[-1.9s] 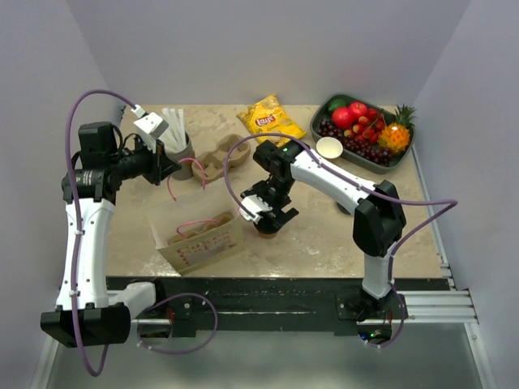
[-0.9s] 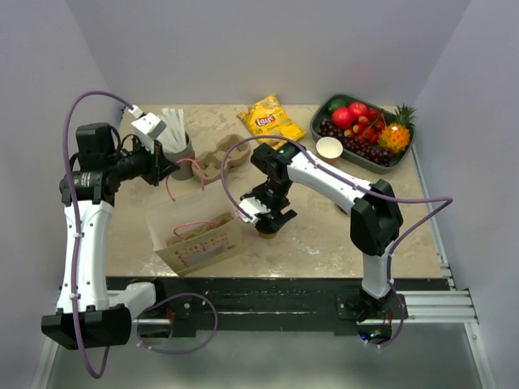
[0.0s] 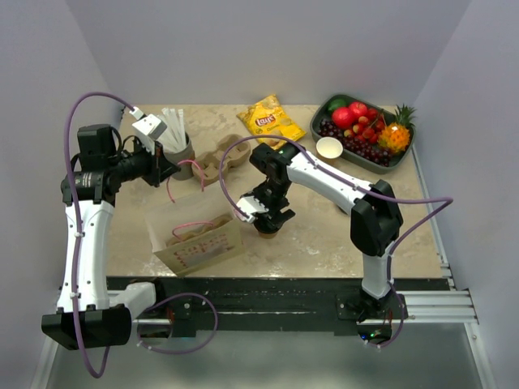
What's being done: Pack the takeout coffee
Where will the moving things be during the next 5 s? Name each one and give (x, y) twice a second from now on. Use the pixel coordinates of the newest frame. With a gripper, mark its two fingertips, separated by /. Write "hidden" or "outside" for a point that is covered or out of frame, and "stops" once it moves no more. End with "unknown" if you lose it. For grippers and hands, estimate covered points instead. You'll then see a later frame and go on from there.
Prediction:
brown coffee cup with black lid: (267, 227) (266, 217) (260, 196) (239, 173) (219, 186) (215, 216) (211, 214) hidden hidden hidden hidden
paper bag with pink handles: (195, 229) (196, 230) (197, 231) (197, 231) (199, 229) (208, 210) (208, 231) (210, 235) (218, 246) (218, 247) (215, 242)
robot's left gripper: (180, 167)/(180, 167) (186, 168)/(186, 168) (188, 171)/(188, 171) (186, 170)/(186, 170) (185, 169)/(185, 169) (188, 171)/(188, 171) (191, 180)/(191, 180) (192, 177)/(192, 177) (196, 191)/(196, 191) stops
robot's right gripper: (277, 226)/(259, 210) (277, 219)/(261, 200) (271, 194)/(259, 169) (253, 180)/(246, 148) (238, 197)/(231, 160) (226, 232)/(215, 198) (226, 227)/(217, 194) (237, 239)/(223, 211) (245, 247)/(231, 221) (237, 240)/(224, 215) (238, 243)/(223, 221)

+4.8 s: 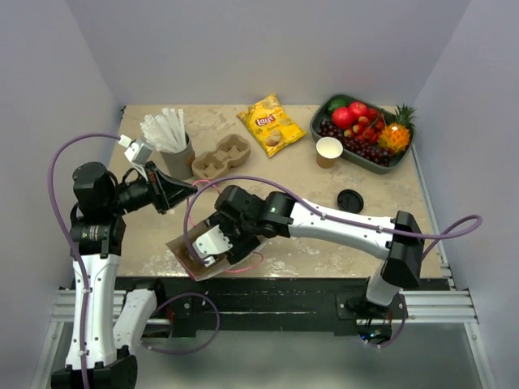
brown coffee cup with black lid: hidden hidden hidden hidden hidden hidden hidden (229, 226) (229, 223) (238, 227) (243, 233)
paper bag with pink handles: (216, 242) (215, 241) (211, 238) (213, 234) (216, 231) (221, 233) (220, 234) (217, 232) (218, 230) (230, 236) (240, 242)
robot's left gripper: (196, 187)/(196, 187) (197, 187)/(197, 187) (197, 185)/(197, 185) (195, 179)/(195, 179) (192, 176)/(192, 176) (193, 181)/(193, 181) (195, 187)/(195, 187) (194, 180)/(194, 180) (193, 173)/(193, 173) (207, 190)/(207, 190) (216, 206)/(216, 206)
robot's right gripper: (238, 242)/(223, 220) (237, 242)/(222, 220) (232, 238)/(217, 218) (231, 238)/(215, 218) (238, 237)/(221, 213) (240, 242)/(222, 215) (233, 239)/(222, 210) (222, 218)/(219, 194) (225, 210)/(222, 185) (231, 178)/(238, 149) (253, 165)/(266, 142)

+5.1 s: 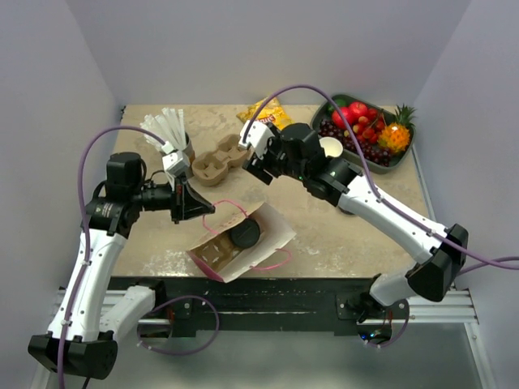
brown coffee cup with black lid: (243, 233) (239, 228) (231, 220) stops
paper bag with pink handles: (240, 242) (231, 231) (217, 221) stops
white wrapped straw: (169, 143) (169, 143) hidden (169, 143) (169, 143) (169, 143) (169, 143) (169, 143) (169, 142) (171, 134) (178, 131)
robot's left gripper: (215, 208)/(215, 208) (209, 192)/(209, 192) (192, 144)/(202, 154) (145, 86)/(160, 92) (153, 102)/(163, 104) (158, 101)/(166, 103) (156, 107)/(165, 109) (157, 115)/(165, 117) (161, 121)/(161, 121) (155, 100)/(155, 100) (141, 94)/(141, 94)
robot's right gripper: (252, 166)/(265, 143) (248, 144)/(261, 124) (243, 129)/(256, 110) (254, 110)/(270, 92) (256, 118)/(272, 102) (256, 133)/(270, 119) (256, 135)/(269, 121) (257, 134)/(270, 120) (256, 136)/(269, 123) (256, 136)/(269, 123) (265, 133)/(282, 120)

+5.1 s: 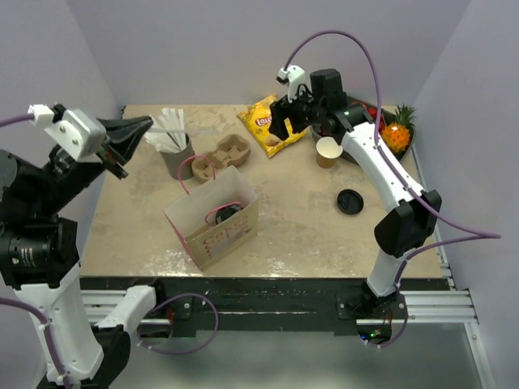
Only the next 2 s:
white wrapped straw: (180, 130) (199, 192) (197, 205) (193, 218) (188, 232)
robot's left gripper: (151, 115)/(151, 115) (176, 170)/(176, 170) (180, 177)/(180, 177) (179, 129)/(191, 147) (120, 78)/(158, 89)
robot's right gripper: (270, 130)/(288, 116) (279, 137)/(297, 122) (279, 144)/(297, 129) (275, 136)/(294, 121) (288, 114)/(316, 100)

